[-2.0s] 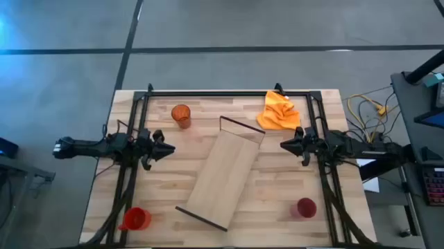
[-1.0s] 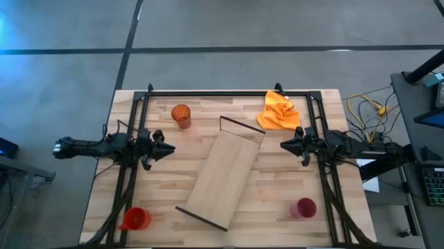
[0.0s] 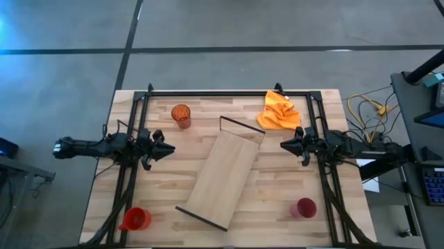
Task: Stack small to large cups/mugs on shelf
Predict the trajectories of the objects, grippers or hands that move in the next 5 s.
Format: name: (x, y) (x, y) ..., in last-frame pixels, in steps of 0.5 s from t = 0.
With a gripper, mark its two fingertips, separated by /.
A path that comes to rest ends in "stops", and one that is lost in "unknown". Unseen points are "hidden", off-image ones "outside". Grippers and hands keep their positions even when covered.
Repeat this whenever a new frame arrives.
robot's left gripper: (175, 149)/(175, 151) (175, 149)/(175, 151) (175, 148)/(174, 150) (164, 134)/(163, 136) (165, 126)/(164, 129) (157, 107)/(156, 110) (155, 106)/(154, 109) (144, 104)/(144, 107) (147, 108)/(147, 111) stops
robot's right gripper: (280, 145)/(280, 144) (280, 145)/(280, 144) (280, 141)/(280, 140) (291, 130)/(290, 129) (300, 122)/(299, 120) (310, 103)/(309, 101) (284, 118)/(284, 115) (290, 151)/(291, 147) (309, 185)/(310, 181) (308, 203)/(310, 198) (307, 204)/(309, 200)

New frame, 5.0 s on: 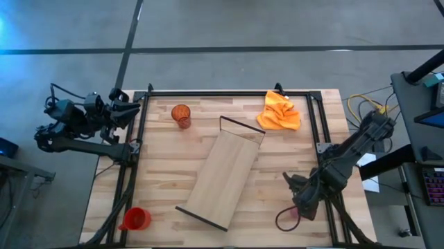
pink plastic cup: (304, 208) (304, 208) (304, 208) (304, 208) (302, 208) (287, 195) (250, 154) (239, 150) (240, 148) stops
robot's left gripper: (148, 107)/(148, 110) (148, 107)/(148, 110) (148, 108)/(148, 111) (148, 108)/(148, 111) (148, 107)/(148, 110) (148, 107)/(147, 110) (152, 108)/(152, 111) (163, 112)/(162, 114) (165, 110)/(165, 113) stops
robot's right gripper: (307, 204)/(309, 200) (305, 202)/(307, 199) (308, 200)/(309, 196) (306, 199)/(308, 195) (305, 199)/(306, 196) (290, 191)/(290, 191) (259, 142)/(259, 142) (247, 141)/(247, 141) (247, 138)/(247, 138) stops

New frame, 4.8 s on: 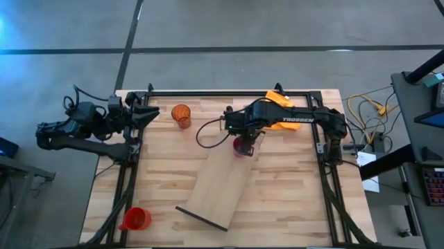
orange textured glass: (182, 116) (182, 116) (182, 116) (182, 116) (182, 116) (182, 116) (181, 116) (178, 113) (172, 108) (168, 105) (167, 106)
robot's left gripper: (166, 111)/(166, 113) (167, 107)/(168, 109) (178, 113)/(180, 114) (183, 116)/(185, 117) (189, 118)/(191, 119) (187, 113)/(189, 115) (188, 116)/(189, 118) (188, 117)/(188, 117) (178, 109)/(178, 110) (171, 104)/(174, 106) (172, 104)/(175, 107)
robot's right gripper: (245, 139)/(245, 138) (241, 138)/(242, 134) (238, 125)/(239, 122) (244, 123)/(245, 120) stops

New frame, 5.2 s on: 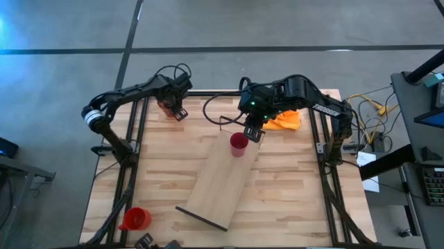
orange textured glass: (167, 106) (161, 105) (183, 132) (206, 160) (220, 168) (225, 170) stops
robot's left gripper: (173, 105)/(175, 108) (168, 111)/(168, 111) (181, 142)/(181, 142) (210, 165)/(210, 165) (218, 174)/(218, 174) (227, 178)/(227, 179) (227, 176)/(228, 180) (196, 170)/(198, 174) (160, 211)/(163, 214) (147, 234)/(152, 236) (145, 222)/(149, 223)

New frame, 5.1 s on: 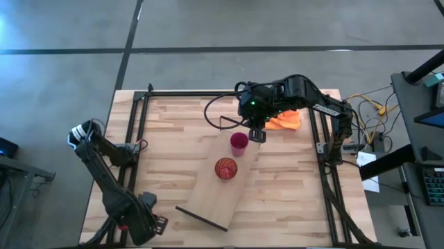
red mug: (136, 219) (136, 219) (135, 219) (137, 214) (142, 201) (169, 197) (196, 193) (209, 197) (210, 199) stops
robot's left gripper: (148, 226)/(152, 228) (141, 226)/(145, 228) (142, 225)/(146, 226) (146, 226)/(146, 226) (155, 207)/(155, 207) (183, 170)/(183, 170) (195, 192)/(195, 192) (207, 197)/(207, 197) (209, 202)/(209, 202) (207, 206)/(207, 206) (210, 205)/(211, 209)

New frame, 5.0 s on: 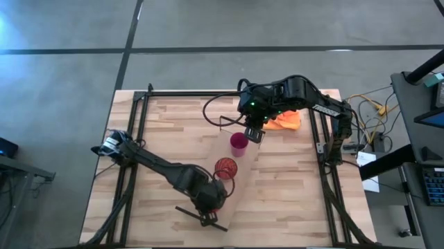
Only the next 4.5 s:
robot's left gripper: (210, 205)/(211, 209) (213, 207)/(214, 210) (206, 167)/(207, 171) (171, 123)/(172, 126) (166, 121)/(167, 125) (184, 126)/(184, 130) (165, 119)/(165, 123) (160, 126)/(160, 129) (163, 134)/(163, 136) (170, 139)/(169, 141)
robot's right gripper: (245, 124)/(246, 121) (245, 124)/(246, 121) (258, 127)/(259, 124) (281, 129)/(281, 125) (282, 143)/(281, 140) (261, 145)/(260, 142) (275, 135)/(274, 132) (280, 142)/(279, 139) (283, 145)/(282, 143) (286, 146)/(285, 143)

